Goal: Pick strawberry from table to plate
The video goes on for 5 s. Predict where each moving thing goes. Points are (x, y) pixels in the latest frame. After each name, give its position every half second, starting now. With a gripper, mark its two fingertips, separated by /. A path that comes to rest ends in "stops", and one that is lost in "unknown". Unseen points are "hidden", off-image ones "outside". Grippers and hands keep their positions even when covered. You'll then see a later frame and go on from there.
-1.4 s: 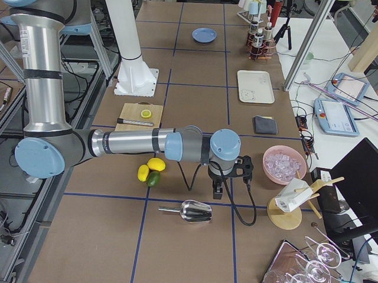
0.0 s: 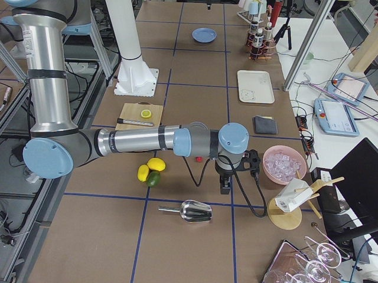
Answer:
blue plate: (204, 35) (204, 35) (204, 35) (205, 35) (210, 38) (215, 40) (219, 44) (208, 62) (197, 81) (199, 82) (200, 82)
robot's left gripper: (208, 9)/(207, 13) (203, 23)/(203, 26) (202, 27)/(203, 30) (203, 30)/(203, 32) (203, 31)/(203, 31) (206, 28)/(206, 29) (215, 39)/(215, 40) (198, 68)/(199, 68) (191, 76)/(191, 77) (196, 73)/(196, 74) (198, 67)/(201, 70)
robot's right gripper: (222, 168)/(223, 189) (222, 167)/(223, 188) (223, 165)/(225, 187) (224, 165)/(225, 186) (225, 163)/(226, 185) (229, 155)/(230, 177) (229, 156)/(230, 177) (229, 156)/(230, 177) (228, 156)/(229, 177) (228, 156)/(229, 176) (226, 153)/(228, 173)

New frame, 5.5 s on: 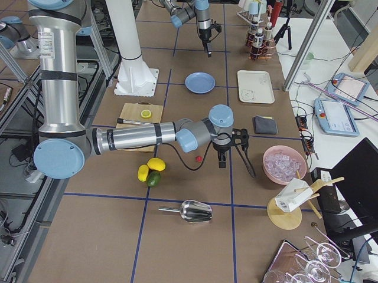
red strawberry: (199, 159) hidden hidden hidden hidden hidden hidden hidden hidden hidden (201, 83)
robot's left gripper: (205, 54)/(209, 58) (212, 41)/(216, 46) (214, 39)/(217, 44) (214, 39)/(217, 43) (214, 38)/(217, 43) (220, 28)/(224, 33) (227, 16)/(228, 23) (227, 8)/(225, 16) (226, 3)/(223, 11) stops
robot's right gripper: (222, 148)/(222, 165) (210, 143)/(210, 159) (202, 147)/(201, 162) (201, 152)/(200, 162) (200, 155)/(200, 161) (202, 141)/(202, 146) (212, 105)/(212, 110) (206, 82)/(205, 86) (204, 78)/(204, 81) (202, 80)/(202, 83) (202, 80)/(201, 84)

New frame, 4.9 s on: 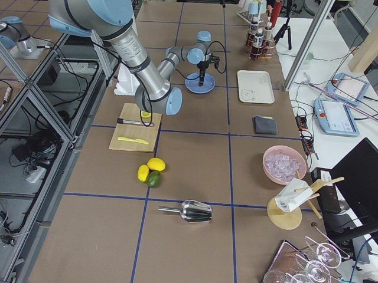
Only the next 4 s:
robot's left gripper: (226, 1)/(223, 8) (225, 2)/(222, 10) (220, 2)/(217, 8) outside/(213, 1) outside outside outside stops
robot's right gripper: (202, 81)/(201, 84) (207, 69)/(205, 78) (219, 81)/(219, 93) (222, 117)/(226, 132) (209, 158)/(214, 176) (201, 180)/(205, 201) stops

